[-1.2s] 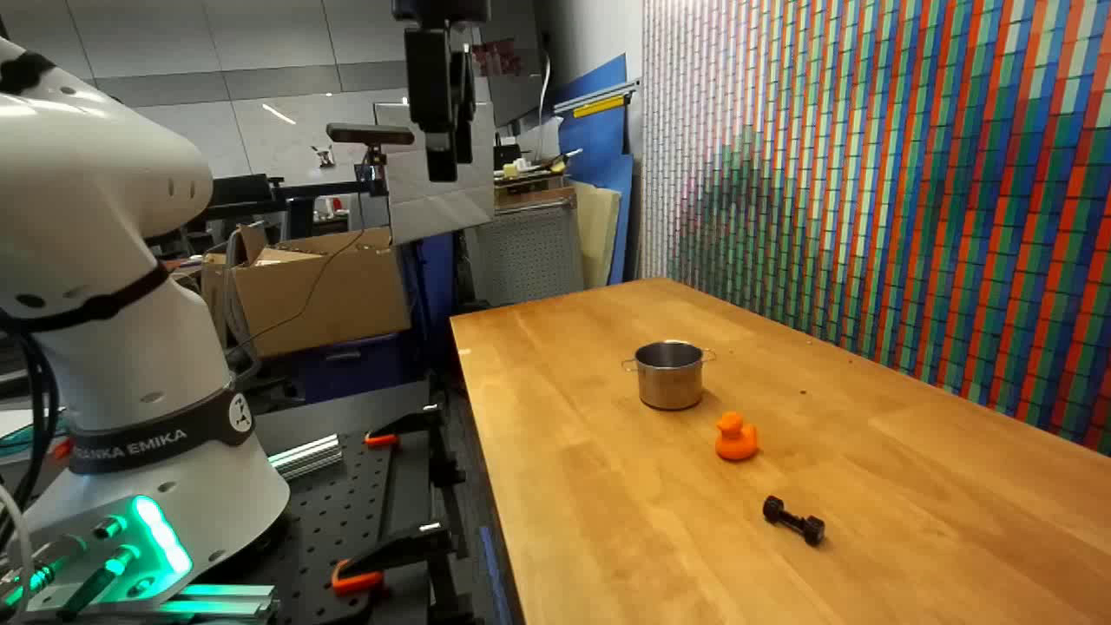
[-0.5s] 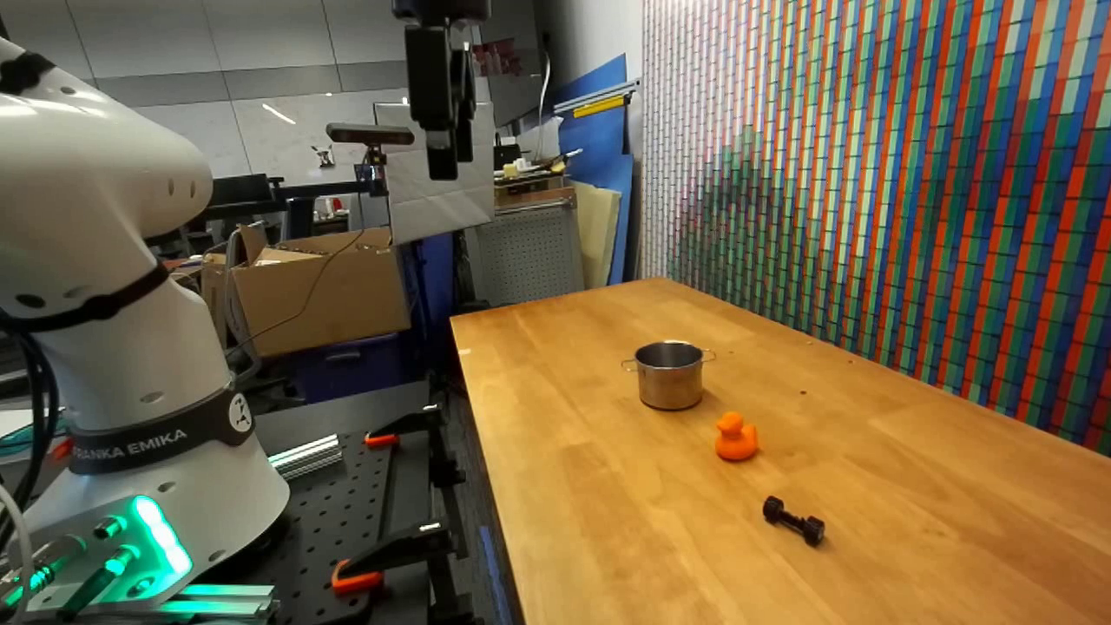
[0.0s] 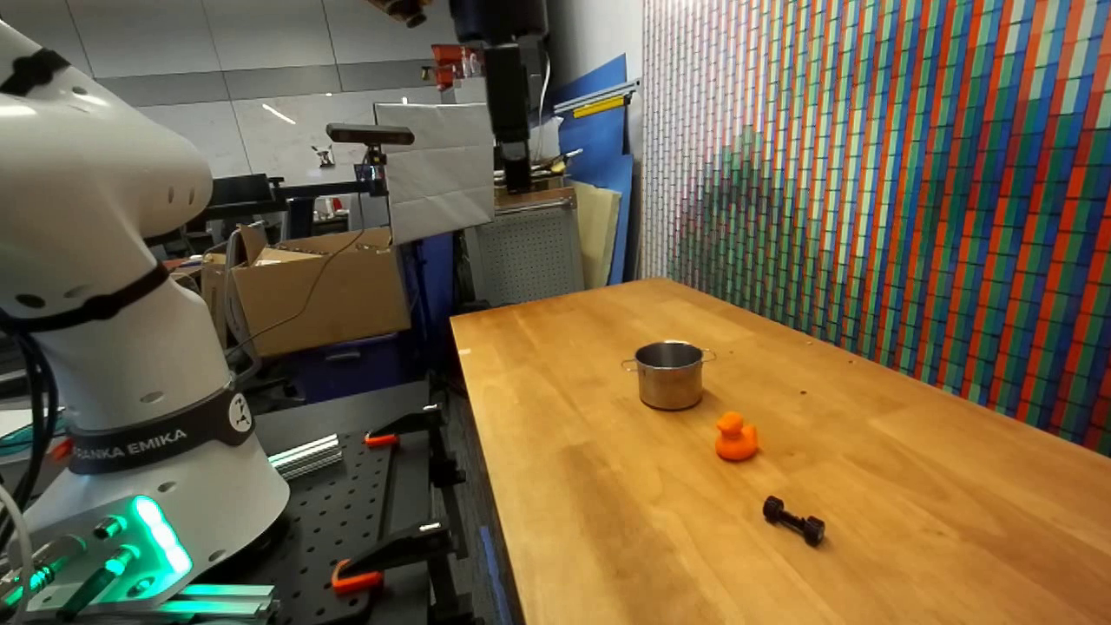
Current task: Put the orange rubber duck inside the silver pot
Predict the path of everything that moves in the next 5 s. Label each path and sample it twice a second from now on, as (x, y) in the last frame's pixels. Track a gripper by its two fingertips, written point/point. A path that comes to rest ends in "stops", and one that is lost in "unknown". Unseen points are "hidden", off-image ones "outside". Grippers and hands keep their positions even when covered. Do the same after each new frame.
orange rubber duck: (736, 437) (736, 437) (736, 437) (736, 437) (736, 437) (737, 437) (735, 408) (724, 365) (682, 330) (665, 329) (667, 363)
gripper: (522, 189)/(522, 176) (663, 247)/(640, 232) (751, 350)/(714, 328) (789, 446)/(747, 412) (764, 455)/(728, 420) (735, 470)/(712, 440) (753, 445)/(738, 428) (726, 371)/(714, 357) (679, 324)/(671, 312) (657, 343)/(651, 331) (681, 341)/(667, 318)

